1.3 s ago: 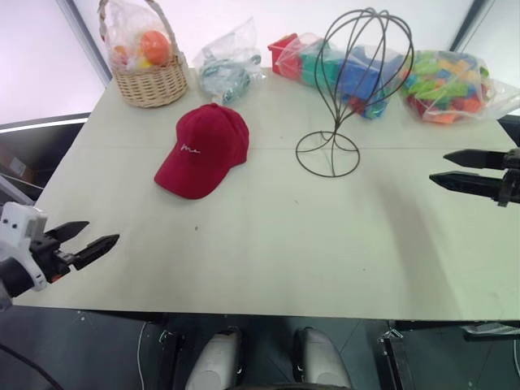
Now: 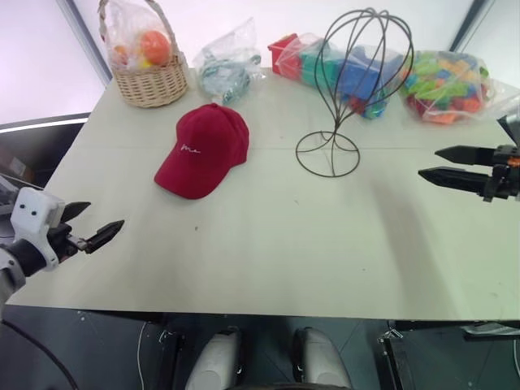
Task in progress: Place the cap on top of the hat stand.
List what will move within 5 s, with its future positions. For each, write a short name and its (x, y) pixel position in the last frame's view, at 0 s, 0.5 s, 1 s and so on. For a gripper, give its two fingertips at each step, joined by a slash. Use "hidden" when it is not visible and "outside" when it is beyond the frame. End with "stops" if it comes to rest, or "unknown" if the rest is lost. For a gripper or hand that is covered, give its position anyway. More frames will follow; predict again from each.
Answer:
red baseball cap: (204, 151) (204, 151) (204, 151) (204, 151) (206, 148) (217, 133) (256, 74) (296, 14) (337, 18) (378, 44) (401, 62)
left gripper: (91, 203)/(124, 220) (93, 164)/(115, 200) (148, 169)/(150, 196) (179, 170)/(173, 192) (192, 175)/(188, 186) (212, 163)/(209, 167) (266, 89)/(265, 91) (321, 15)/(322, 15) (361, 31)/(362, 32) (395, 82)/(395, 86) (412, 115)/(411, 121)
right gripper: (434, 153)/(418, 171) (424, 126)/(409, 153) (417, 136)/(403, 162) (422, 136)/(408, 162) (421, 136)/(406, 161) (427, 133)/(411, 158) (459, 122)/(439, 146) (491, 111)/(467, 135) (501, 112)/(480, 132) (502, 118)/(486, 132) (502, 122)/(490, 131)

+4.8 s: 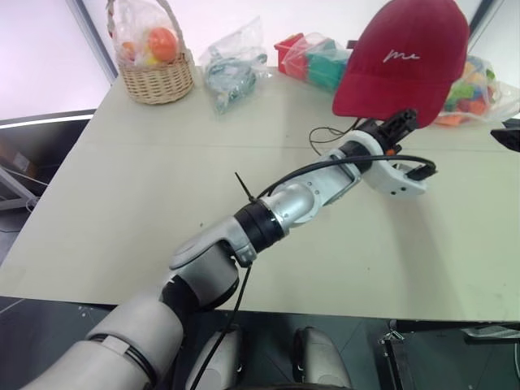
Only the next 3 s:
red baseball cap: (403, 60) (396, 66) (380, 72) (369, 77) (365, 82) (372, 76) (375, 75)
left gripper: (415, 112)/(414, 119) (405, 119)/(404, 126) (388, 130)/(388, 136) (375, 133)/(374, 139) (366, 134)/(366, 141) (353, 120)/(365, 136) (317, 89)/(345, 122)
right gripper: (502, 122)/(490, 132) (504, 119)/(489, 128) (512, 105)/(483, 125) (507, 107)/(479, 127) (504, 107)/(476, 127) (501, 107)/(474, 127) (500, 107)/(472, 128)

